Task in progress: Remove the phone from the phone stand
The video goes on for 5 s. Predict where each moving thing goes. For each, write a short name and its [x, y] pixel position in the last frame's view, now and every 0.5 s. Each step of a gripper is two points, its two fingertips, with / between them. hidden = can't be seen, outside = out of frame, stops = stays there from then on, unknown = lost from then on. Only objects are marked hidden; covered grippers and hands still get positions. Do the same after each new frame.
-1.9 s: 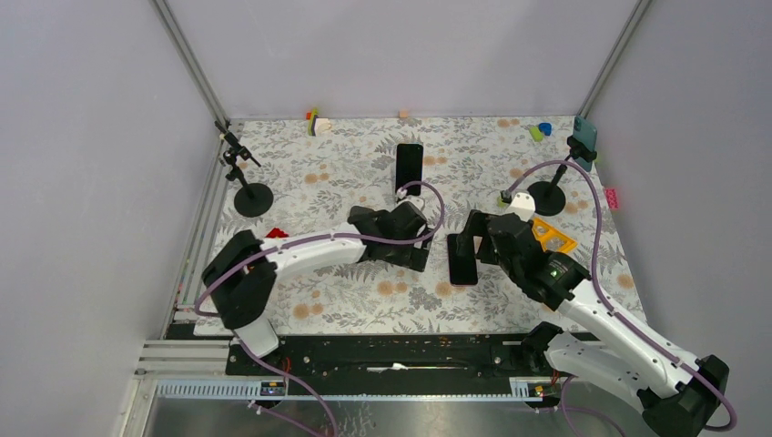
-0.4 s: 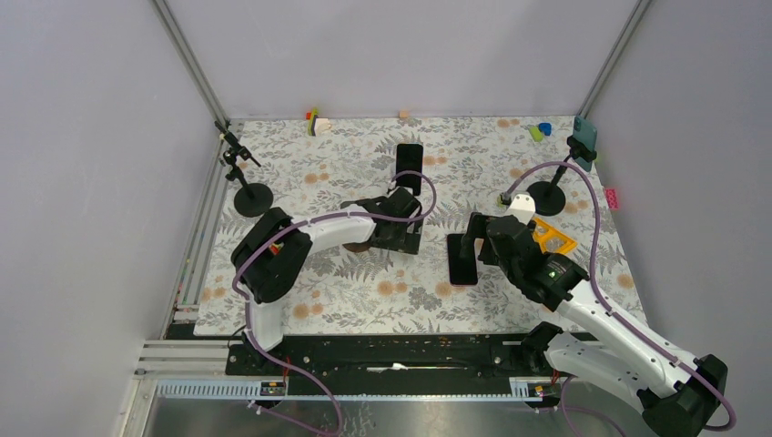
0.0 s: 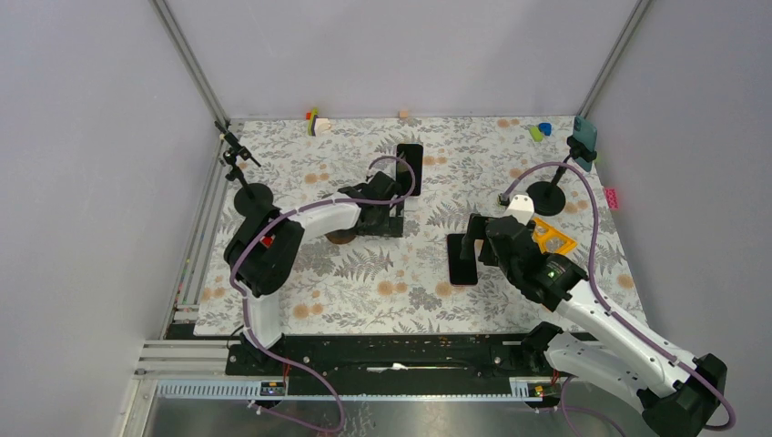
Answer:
robot's left gripper: [364, 233]/[395, 234] [349, 226]/[380, 225] [346, 226]/[378, 225] [361, 227]/[394, 231] [341, 191]/[378, 195] [277, 201]/[316, 195] [274, 228]/[312, 223] [271, 235]/[310, 229] stops
robot's right gripper: [465, 240]/[500, 244] [465, 240]/[501, 244] [467, 242]/[503, 246] [469, 240]/[505, 243] [465, 233]/[502, 237] [456, 202]/[494, 208] [425, 171]/[463, 176] [394, 164]/[428, 169] [394, 150]/[427, 155] [395, 161]/[427, 163] [397, 162]/[427, 164]

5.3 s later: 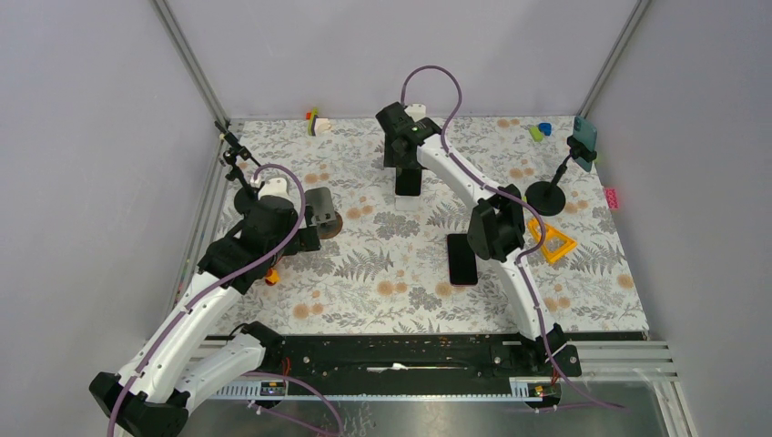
black phone: [409, 169] [409, 169] [409, 163] [412, 159] [424, 184] [433, 221] [430, 249] [427, 256] [424, 264] stops
robot's right gripper: [398, 164]/[424, 166] [398, 164]/[424, 165] [397, 156]/[424, 156] [399, 149]/[427, 150] [412, 174]/[440, 177] [423, 211]/[451, 216] [418, 244]/[446, 250] [412, 264]/[440, 269] [409, 263]/[436, 263] stops

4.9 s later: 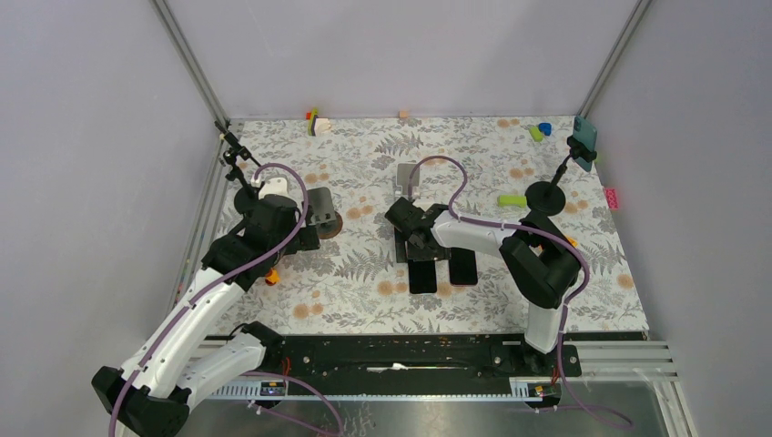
robot's left gripper: [274, 238]/[312, 233] [274, 238]/[312, 233] [274, 238]/[312, 233] [274, 238]/[312, 233] [274, 238]/[312, 233] [274, 238]/[312, 233] [276, 233]/[315, 228] [275, 210]/[315, 206] [252, 169]/[296, 164] [237, 157]/[283, 148] [295, 172]/[336, 172]
robot's right gripper: [409, 260]/[439, 258] [409, 260]/[439, 258] [413, 259]/[443, 257] [421, 255]/[448, 252] [424, 256]/[453, 249] [413, 245]/[444, 238] [416, 227]/[449, 225] [433, 218]/[469, 213] [472, 197]/[513, 193] [495, 198]/[539, 195] [512, 192]/[558, 196]

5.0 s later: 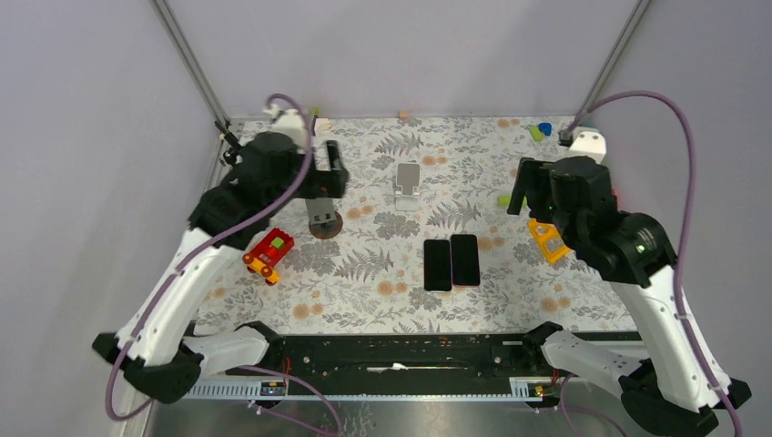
robot's left gripper: [307, 171]/[348, 173] [447, 159]/[482, 172] [511, 154]/[537, 172] [536, 159]/[559, 179] [476, 182]/[501, 204] [367, 189]/[403, 202] [323, 214]/[361, 225] [313, 218]/[351, 230] [306, 225]/[344, 236] [303, 232]/[340, 243] [302, 231]/[339, 243]
robot's right gripper: [515, 191]/[561, 196] [528, 208]/[572, 211] [525, 220]/[567, 220] [520, 229]/[562, 229] [513, 198]/[557, 205] [532, 177]/[568, 195] [538, 163]/[570, 178] [548, 154]/[577, 168] [549, 156]/[574, 167] [554, 155]/[569, 162] [556, 157]/[564, 160]

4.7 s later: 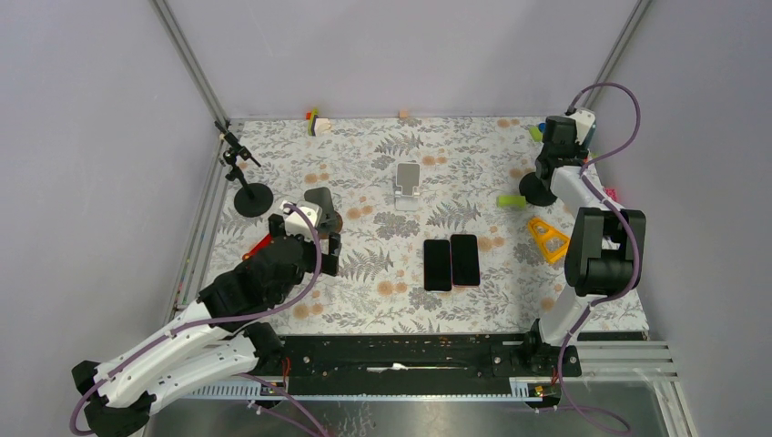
teal phone: [581, 139] [582, 139] [571, 133] [528, 130] [467, 136] [405, 167] [395, 182] [391, 196] [394, 199] stops
black round-base clamp phone stand: [551, 171] [551, 174] [543, 173] [505, 176] [450, 191] [400, 223] [393, 231] [392, 238] stops
robot's left gripper: [302, 232]/[340, 243] [302, 231]/[339, 243] [302, 232]/[340, 243] [301, 231]/[339, 242] [292, 230]/[331, 237] [288, 230]/[328, 236] [288, 231]/[327, 237] [288, 231]/[328, 237] [292, 231]/[331, 238] [318, 222]/[355, 232] [366, 222]/[396, 239]
robot's right gripper: [557, 157]/[564, 160] [556, 159]/[564, 162] [554, 157]/[562, 160] [513, 147]/[522, 148] [447, 173]/[456, 173] [395, 208]/[403, 205] [383, 219]/[391, 215] [381, 228]/[392, 223] [377, 236]/[405, 224] [392, 245]/[420, 231] [435, 213]/[462, 213]

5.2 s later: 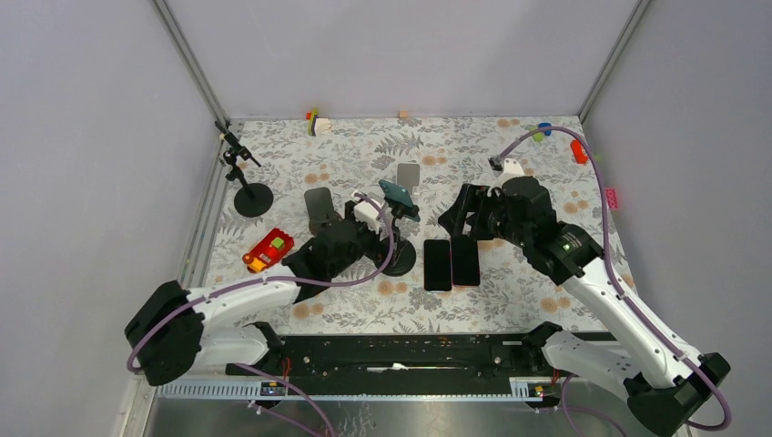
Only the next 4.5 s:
teal phone: [398, 197] [398, 199] [398, 201] [400, 212] [402, 226] [404, 239] [406, 249] [407, 256] [409, 262] [411, 267]
black round-base clamp phone stand: [396, 238] [396, 238] [396, 238] [392, 249] [388, 262] [384, 276] [382, 286] [382, 293] [382, 298] [380, 301]
robot's left gripper: [377, 222]/[406, 239] [385, 207]/[415, 223] [397, 210]/[413, 218] [404, 211]/[408, 214] [403, 227]/[406, 230] [402, 255]/[404, 260] [404, 272]/[404, 278] [404, 277]/[404, 283] [406, 281]/[406, 286] [406, 286]/[405, 291]
robot's right gripper: [439, 219]/[466, 219] [441, 229]/[468, 229] [439, 232]/[466, 232] [441, 240]/[468, 240] [448, 240]/[476, 237] [444, 249]/[467, 238] [429, 270]/[438, 242] [419, 264]/[424, 233] [406, 268]/[410, 238] [404, 269]/[410, 238]

